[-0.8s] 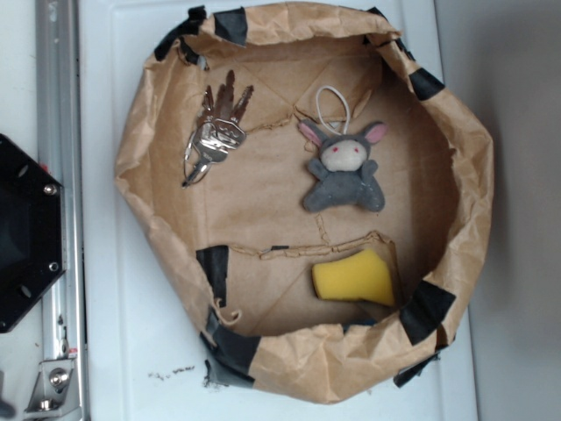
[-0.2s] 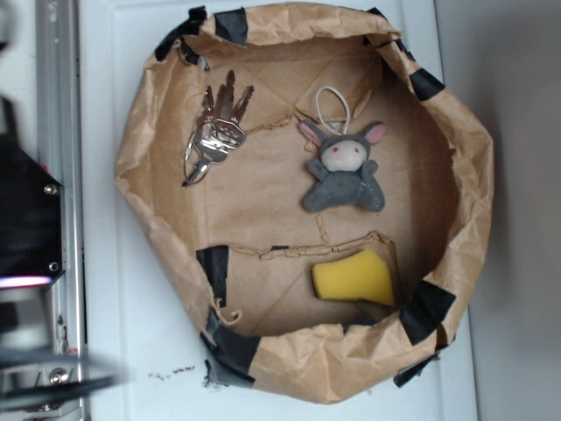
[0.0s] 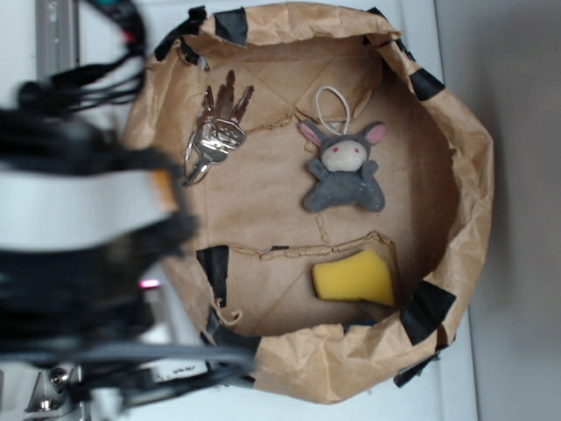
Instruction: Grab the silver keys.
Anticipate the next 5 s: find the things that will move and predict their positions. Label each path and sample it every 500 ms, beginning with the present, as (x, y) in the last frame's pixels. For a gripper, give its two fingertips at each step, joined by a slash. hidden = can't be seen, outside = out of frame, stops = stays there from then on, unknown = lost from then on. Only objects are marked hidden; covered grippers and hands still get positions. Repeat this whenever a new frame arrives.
robot's right gripper: (111, 185)/(140, 314) (166, 171)/(234, 264) (169, 178)/(252, 233) (176, 176)/(260, 227) (177, 176)/(260, 228) (227, 176)/(298, 233) (209, 157)/(273, 210) (189, 148)/(247, 205) (186, 146)/(244, 203) (177, 124)/(235, 184) (174, 113)/(233, 174)

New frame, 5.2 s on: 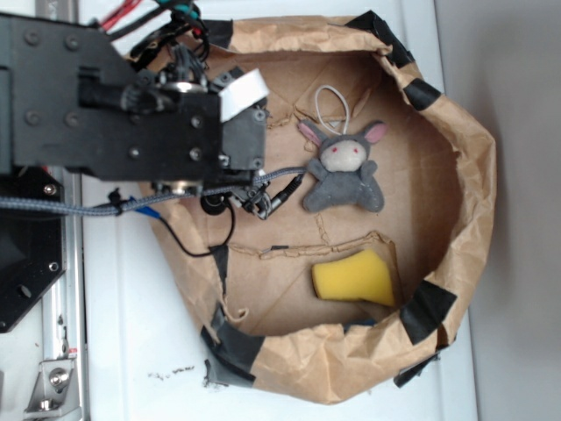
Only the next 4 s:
robot's right gripper: (176, 111)/(234, 170) (179, 111)/(235, 170) (187, 140)/(237, 196) (187, 157)/(215, 188) (186, 162)/(200, 177) (191, 158)/(208, 173) (279, 211)/(299, 235) (330, 169)/(341, 199) (301, 181)/(311, 210)

